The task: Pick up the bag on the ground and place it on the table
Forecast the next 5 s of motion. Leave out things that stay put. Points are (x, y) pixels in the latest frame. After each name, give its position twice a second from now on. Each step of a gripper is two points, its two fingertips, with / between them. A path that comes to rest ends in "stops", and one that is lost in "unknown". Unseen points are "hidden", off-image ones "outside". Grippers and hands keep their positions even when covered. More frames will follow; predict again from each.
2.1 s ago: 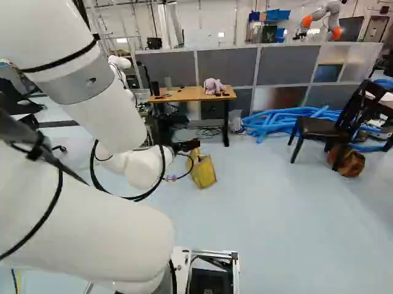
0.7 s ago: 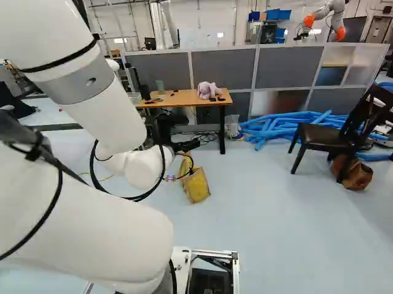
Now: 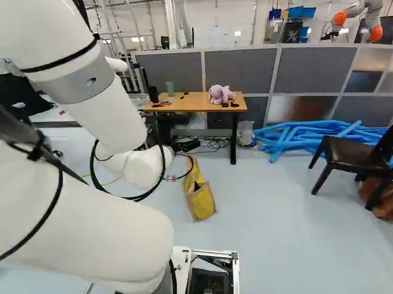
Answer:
yellow and brown tote bag: (198, 194) (199, 206) (199, 210) (198, 213) stops
black two-finger gripper: (171, 143)/(199, 142) (171, 143)/(199, 142) (172, 142)/(200, 141) (173, 141)/(201, 141) (175, 142)/(202, 142) (176, 145)/(204, 146) (177, 150)/(204, 151) (177, 157)/(204, 158) (177, 164)/(204, 166) (177, 170)/(204, 171) (177, 175)/(204, 175)

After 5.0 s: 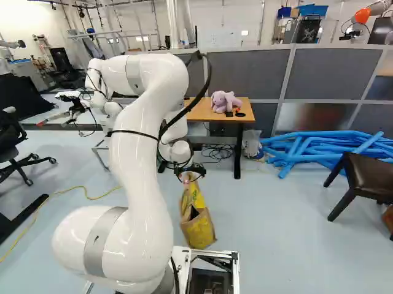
black two-finger gripper: (177, 175)/(204, 175) (177, 179)/(204, 178) (178, 183)/(204, 180) (179, 188)/(203, 183) (180, 194)/(203, 187) (181, 197)/(203, 190) (182, 200)/(202, 193) (184, 203)/(202, 198) (190, 204)/(195, 203) (191, 204)/(195, 203) (191, 201)/(195, 200)

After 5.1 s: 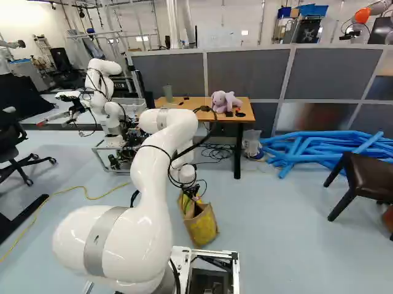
yellow and brown tote bag: (198, 219) (198, 218) (198, 216) (196, 216) (194, 214) (194, 210) (194, 206) (193, 203) (193, 199) (192, 196) (191, 190)
black two-finger gripper: (191, 200)/(195, 200) (191, 197)/(195, 197) (190, 194)/(194, 194) (190, 191)/(194, 190) (190, 188)/(194, 187) (190, 183)/(194, 183) (190, 179)/(193, 178) (189, 174)/(193, 174) (189, 170)/(193, 170) (189, 166)/(192, 166) (188, 161)/(192, 160)

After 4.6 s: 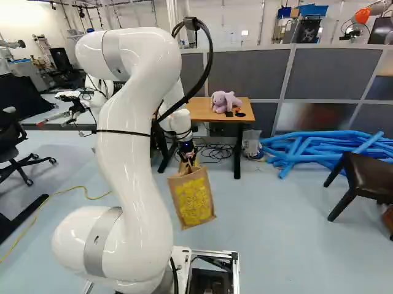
yellow and brown tote bag: (192, 195) (191, 189) (191, 182) (191, 176) (190, 169) (190, 163) (190, 158) (189, 153) (188, 147) (188, 140) (187, 133)
black two-finger gripper: (189, 165)/(192, 165) (188, 160)/(192, 159) (187, 152)/(191, 152) (187, 146)/(191, 145) (186, 139)/(190, 139) (186, 133)/(189, 133) (185, 128)/(189, 128) (185, 123)/(189, 122) (184, 116)/(188, 115) (184, 109)/(188, 109) (184, 102)/(187, 102)

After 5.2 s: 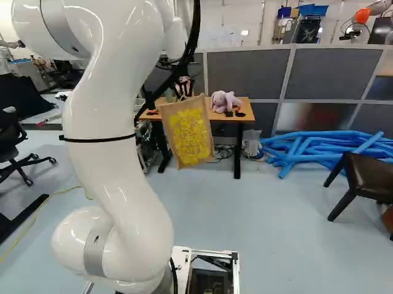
yellow and brown tote bag: (187, 130) (186, 125) (185, 119) (185, 113) stops
black two-finger gripper: (184, 99)/(187, 99) (183, 94)/(186, 93) (181, 87)/(185, 86) (181, 79)/(184, 78) stops

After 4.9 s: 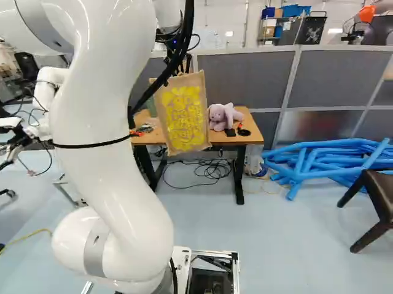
yellow and brown tote bag: (182, 113) (190, 111) (184, 112) (184, 112) (185, 111) (184, 114) (182, 117) (182, 122) (182, 127) stops
black two-finger gripper: (181, 78)/(184, 77) (181, 78)/(184, 77) (181, 78)/(184, 77) (181, 78)/(184, 77) (181, 78)/(184, 78) (179, 82)/(183, 81) (178, 87)/(181, 86) (178, 92)/(182, 92) (179, 98)/(183, 97) (177, 100)/(187, 99) (172, 101)/(192, 98)

